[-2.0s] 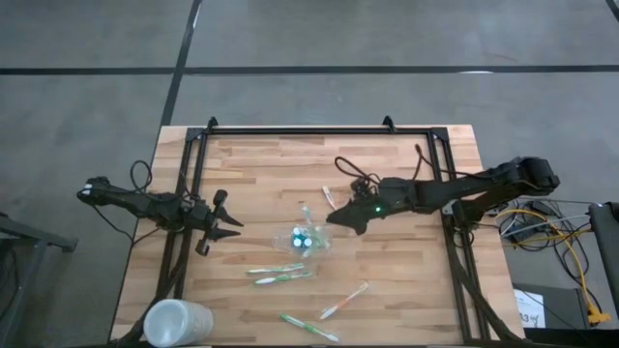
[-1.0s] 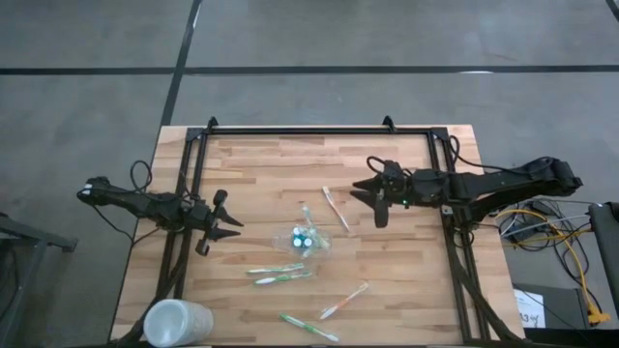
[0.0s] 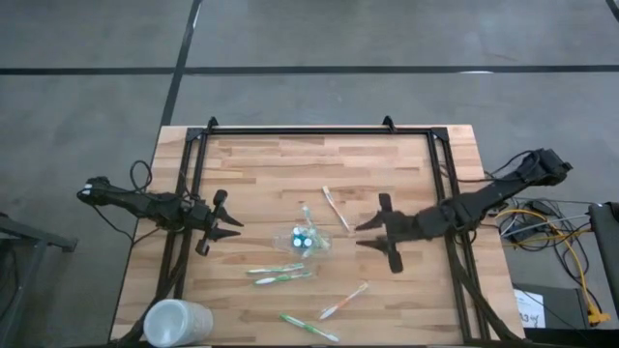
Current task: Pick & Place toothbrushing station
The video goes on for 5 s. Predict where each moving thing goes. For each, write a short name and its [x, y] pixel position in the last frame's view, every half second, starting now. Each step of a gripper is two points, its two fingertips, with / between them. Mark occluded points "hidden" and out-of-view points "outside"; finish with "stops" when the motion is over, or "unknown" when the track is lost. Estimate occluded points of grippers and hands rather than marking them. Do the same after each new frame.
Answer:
green and white toothbrush: [309, 328] [309, 328] [309, 328] [309, 328] [309, 328] [309, 328] [310, 328] [310, 331] [319, 324] [332, 310] [349, 288]
robot's right gripper: [356, 242]/[355, 231] [338, 281]/[337, 269] [343, 321]/[342, 309] [352, 340]/[351, 328] [340, 345]/[341, 333] [338, 346]/[338, 336] [334, 346]/[334, 335] [336, 344]/[336, 337] [340, 335]/[340, 334] [353, 319]/[353, 318] [379, 295]/[379, 294]

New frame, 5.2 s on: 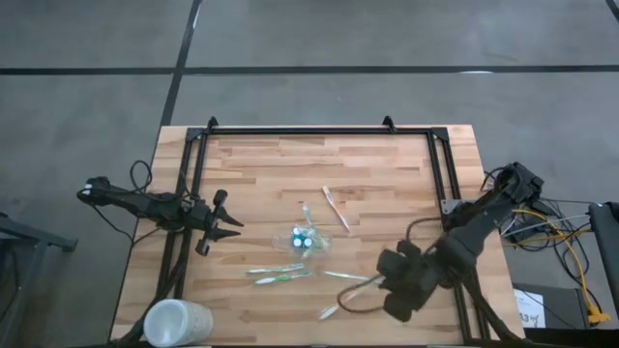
green and white toothbrush: [357, 277] [355, 251] [348, 245] [337, 243] [333, 241] [331, 240] [339, 244] [356, 252] [361, 252] stops
robot's right gripper: [384, 288]/[384, 287] [383, 261]/[384, 260] [379, 255]/[379, 254] [368, 250]/[368, 249] [357, 244]/[357, 243] [355, 244]/[357, 240] [347, 246]/[352, 237] [335, 242]/[341, 228] [354, 251]/[362, 236] [368, 262]/[377, 249] [373, 273]/[381, 261]

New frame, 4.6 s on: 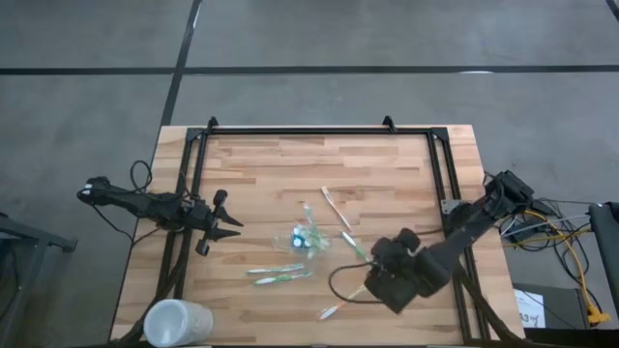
green and white toothbrush: [361, 252] [361, 252] [361, 252] [361, 252] [361, 252] [363, 252] [364, 252] [360, 251] [354, 248] [345, 245] [335, 241]
robot's right gripper: [370, 263]/[380, 251] [373, 274]/[381, 262] [376, 275]/[383, 264] [375, 279]/[382, 269] [376, 278]/[382, 268] [377, 275]/[379, 273] [379, 276]/[379, 276] [388, 265]/[388, 265] [382, 263]/[382, 263] [353, 259]/[353, 259] [343, 259]/[343, 259]

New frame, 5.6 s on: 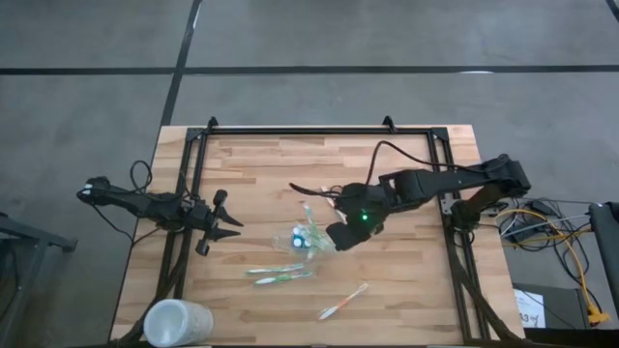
robot's right gripper: [338, 251]/[338, 251] [337, 247]/[337, 247] [334, 240]/[334, 240] [334, 240]/[334, 240] [331, 243]/[336, 239] [328, 220]/[334, 215] [336, 221]/[339, 209] [372, 205]/[379, 194] [386, 197]/[394, 182] [380, 209]/[387, 193] [368, 217]/[374, 203]

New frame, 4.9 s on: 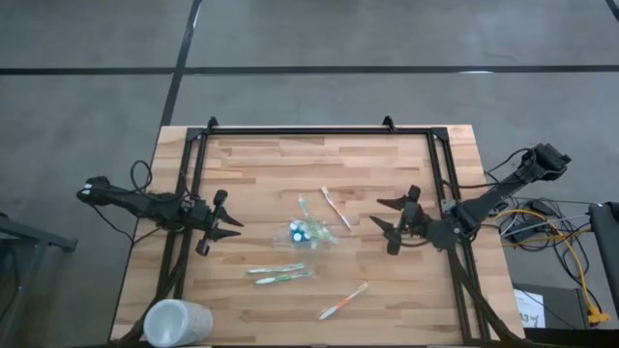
green and white toothbrush: [323, 235] [323, 235] [323, 235] [309, 233] [297, 235] [284, 237] stops
clear plastic toothbrush holder with toiletries: [301, 238] [301, 238] [301, 238] [290, 236] [277, 239] [264, 243] stops
robot's right gripper: [370, 217]/[376, 202] [349, 230]/[353, 216] [332, 239]/[335, 225] [314, 237]/[317, 223] [296, 242]/[298, 228] [292, 243]/[294, 229] [315, 228]/[316, 213] [354, 208]/[355, 194] [372, 206]/[374, 191] stops

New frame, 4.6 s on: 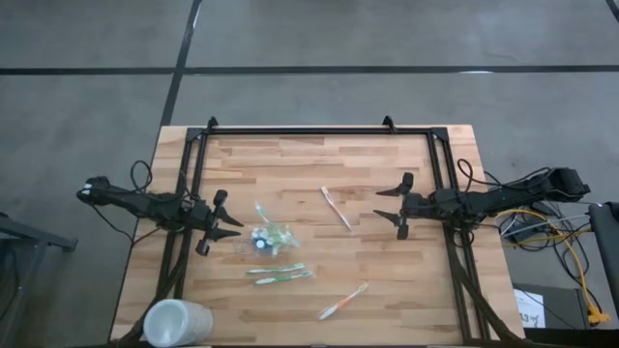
robot's left gripper: [243, 228]/[240, 235] [243, 228]/[240, 235] [243, 227]/[240, 234] [234, 216]/[232, 223] [246, 225]/[245, 234] [240, 229]/[241, 238] [238, 227]/[240, 236] [237, 229]/[239, 238] [238, 233]/[240, 241] [240, 227]/[243, 236] [242, 214]/[245, 223]

